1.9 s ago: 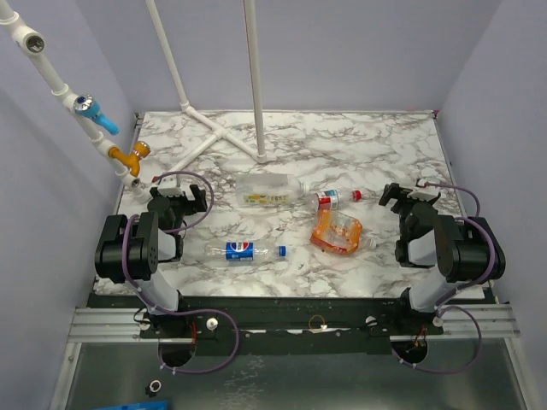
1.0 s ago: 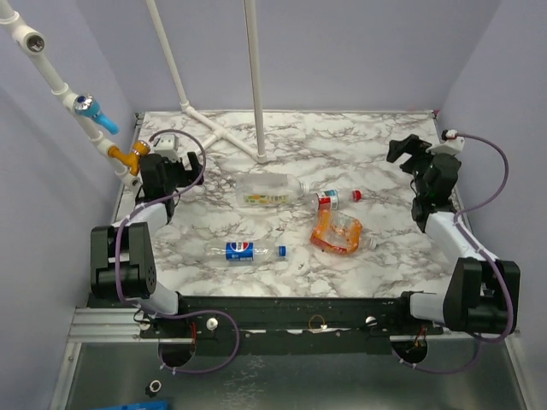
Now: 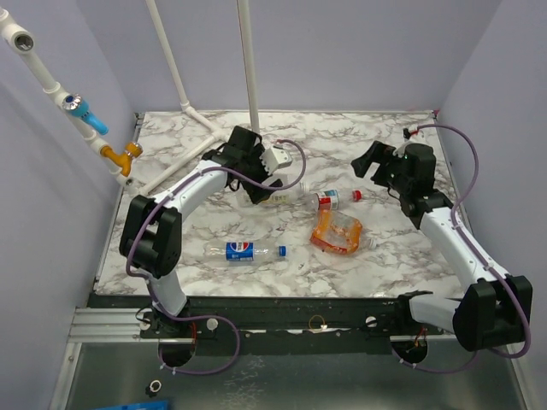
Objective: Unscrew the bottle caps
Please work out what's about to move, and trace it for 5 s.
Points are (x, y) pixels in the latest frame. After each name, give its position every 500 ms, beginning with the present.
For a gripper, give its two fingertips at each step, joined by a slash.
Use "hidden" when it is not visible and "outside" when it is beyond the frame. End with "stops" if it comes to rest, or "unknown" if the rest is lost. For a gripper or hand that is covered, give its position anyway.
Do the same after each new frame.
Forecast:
large clear bottle with yellow-green label: (270, 189) (270, 189) (269, 195) (268, 200) (280, 175) (289, 155) (288, 154) (289, 158) (284, 179) (284, 192) (290, 212)
white bottle cap: (305, 187) (305, 187) (305, 192) (306, 192) (316, 159) (322, 131) (319, 126) hidden hidden hidden hidden
Pepsi bottle with blue cap: (244, 251) (244, 251) (244, 251) (244, 251) (244, 251) (244, 251) (244, 251) (244, 251) (244, 251) (244, 251) (235, 239)
robot's left gripper: (257, 174)/(268, 198) (267, 173)/(271, 199) (267, 180)/(269, 206) (264, 198)/(267, 218) (275, 163)/(283, 186) (286, 154)/(299, 179) (285, 146)/(300, 170) (283, 148)/(302, 175) (279, 173)/(294, 203) (283, 188)/(292, 217) (280, 197)/(292, 222)
robot's right gripper: (354, 162)/(379, 169) (353, 163)/(378, 169) (351, 163)/(376, 168) (348, 164)/(372, 169) (344, 150)/(364, 156) (326, 126)/(339, 130) (312, 127)/(325, 130) (307, 124)/(314, 126) (307, 151)/(310, 142) (307, 159)/(308, 148) (308, 146)/(311, 138)

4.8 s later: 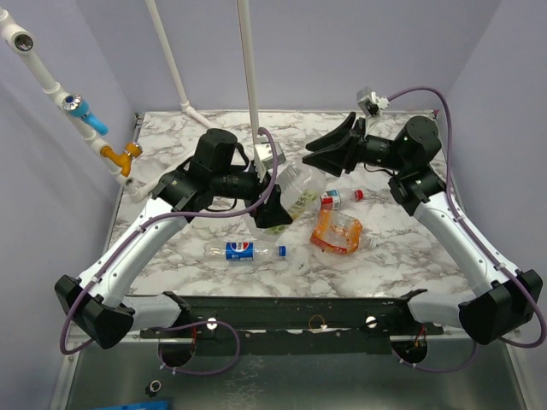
large clear bottle with yellow-green label: (285, 197) (298, 236) (311, 275) (315, 285) (316, 285) (317, 282) (292, 263) (267, 243) (260, 235) stops
Pepsi bottle with blue cap: (244, 251) (220, 219) (196, 187) (190, 178) stops
robot's left gripper: (283, 195)/(293, 221) (269, 179)/(288, 203) (270, 211)/(276, 242) (302, 249)/(287, 279) (312, 261)/(293, 288) (325, 260)/(307, 286) (291, 239)/(282, 264) (242, 222)/(244, 250) (244, 203)/(254, 231) (247, 227)/(250, 253) (253, 235)/(254, 254)
robot's right gripper: (305, 155)/(307, 145) (315, 133)/(315, 132) (323, 141)/(329, 139) (325, 151)/(338, 150) (327, 157)/(342, 157) (331, 163)/(347, 164) (332, 163)/(348, 164) (329, 165)/(344, 167) (326, 161)/(344, 163) (321, 163)/(341, 166) (321, 163)/(341, 165)

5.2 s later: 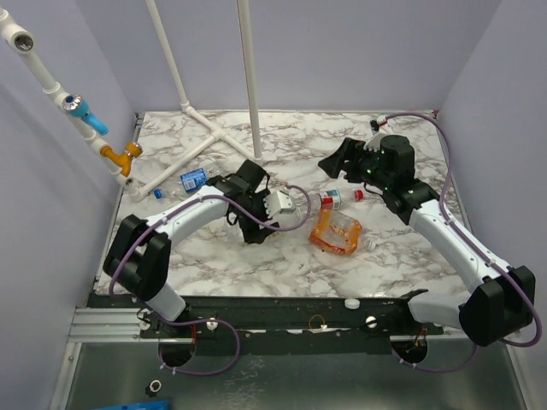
large clear bottle with yellow-green label: (266, 220) (280, 173) (281, 171) (282, 176) (292, 161) (302, 148) (306, 148) stops
Pepsi bottle with blue cap: (191, 181) (190, 179) (190, 179) (190, 179) (190, 179) (190, 179) hidden (197, 182) (207, 190) hidden hidden
robot's left gripper: (257, 220)/(262, 242) (271, 174)/(286, 193) (275, 173)/(291, 191) (274, 173)/(294, 195) (245, 187)/(268, 206) (215, 196)/(241, 212) (190, 186)/(213, 202) (178, 173)/(201, 188) (192, 182)/(207, 196) (241, 236)/(239, 251) (254, 241)/(240, 253)
robot's right gripper: (320, 162)/(341, 165) (311, 142)/(327, 148) (301, 143)/(311, 149) (300, 143)/(305, 145) (304, 134)/(312, 132) (302, 124)/(311, 120) (300, 126)/(315, 120) (297, 128)/(323, 119) (309, 123)/(337, 115) (309, 131)/(336, 123) (310, 141)/(336, 134)

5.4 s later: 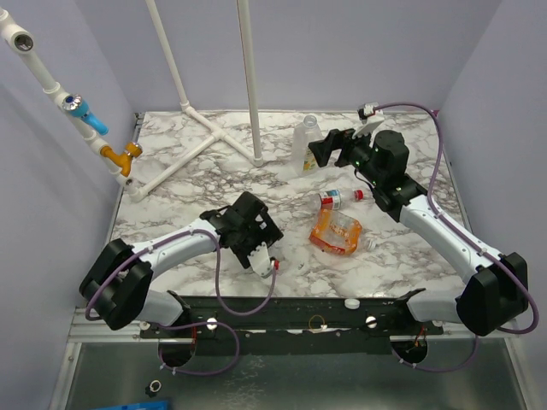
Pepsi bottle with blue cap: hidden (277, 235) (287, 228) (283, 228) (275, 228) (272, 213) (279, 183) (282, 174) (286, 165) (284, 171) (289, 176)
robot's left gripper: (272, 223)/(251, 242) (266, 185)/(269, 218) (264, 215)/(290, 223) (270, 221)/(297, 224) (264, 222)/(284, 232) (267, 216)/(275, 226) (278, 173)/(287, 184) (285, 159)/(294, 169) (281, 152)/(304, 174) (289, 161)/(306, 180) (298, 181)/(305, 191)
robot's right gripper: (309, 144)/(336, 137) (309, 144)/(335, 138) (312, 147)/(338, 141) (313, 147)/(339, 141) (312, 148)/(339, 142) (312, 145)/(338, 141) (315, 118)/(340, 119) (308, 121)/(322, 121) (308, 119)/(312, 119) (309, 132)/(313, 130) (310, 137)/(313, 133)

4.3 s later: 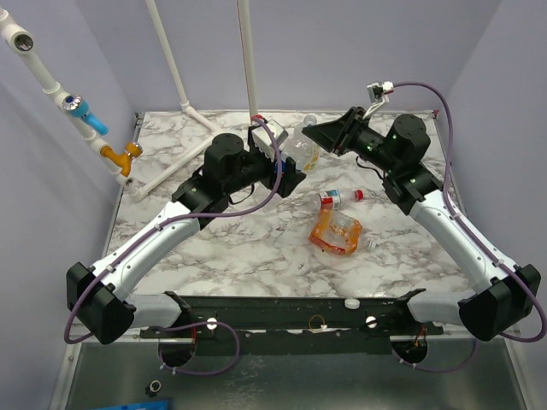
Pepsi bottle with blue cap: (281, 169) (287, 174) (292, 179) (294, 182) (289, 167) (286, 160) (290, 162) (295, 170) (290, 165) (285, 159) (281, 155)
robot's left gripper: (283, 153)/(306, 175) (295, 175)/(307, 193) (301, 183)/(307, 194) (307, 200)/(307, 210) (293, 169)/(299, 180) (288, 161)/(295, 171) (289, 160)/(296, 170) (302, 175)/(306, 185) (305, 195)/(305, 204) (290, 167)/(295, 176) (285, 159)/(291, 167)
robot's right gripper: (305, 129)/(309, 129) (311, 134)/(315, 131) (310, 137)/(313, 133) (310, 150)/(309, 140) (310, 121)/(326, 105) (298, 113)/(311, 105) (297, 112)/(301, 110) (296, 126)/(298, 118) (300, 155)/(296, 133) (295, 122)/(308, 106) (290, 114)/(297, 109)

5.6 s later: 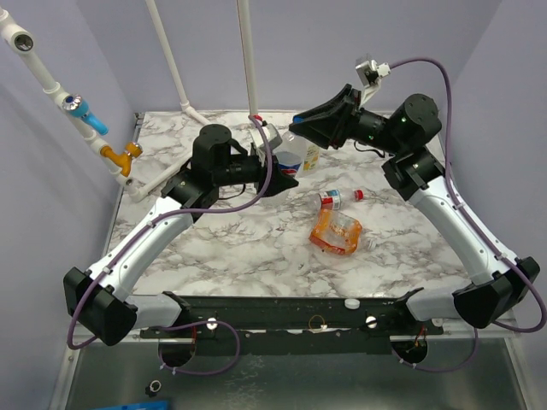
Pepsi bottle with blue cap: (286, 163) (288, 173) (282, 168) (278, 159) (283, 164) (288, 169) (291, 175) (288, 171) (283, 157) stops
robot's left gripper: (295, 174)/(299, 182) (302, 201)/(301, 210) (292, 171)/(296, 180) (283, 161)/(289, 170) (282, 159)/(288, 167) (287, 162)/(293, 170) (305, 195)/(305, 205) (300, 180)/(302, 189) (289, 160)/(294, 169) (287, 161)/(292, 169) (294, 170)/(297, 179)
robot's right gripper: (289, 127)/(291, 120) (297, 154)/(294, 144) (293, 127)/(302, 105) (281, 114)/(295, 106) (279, 117)/(288, 112) (283, 117)/(289, 114) (293, 158)/(291, 146) (289, 147)/(297, 117) (283, 114)/(300, 101) (285, 112)/(291, 109) (288, 125)/(292, 119)

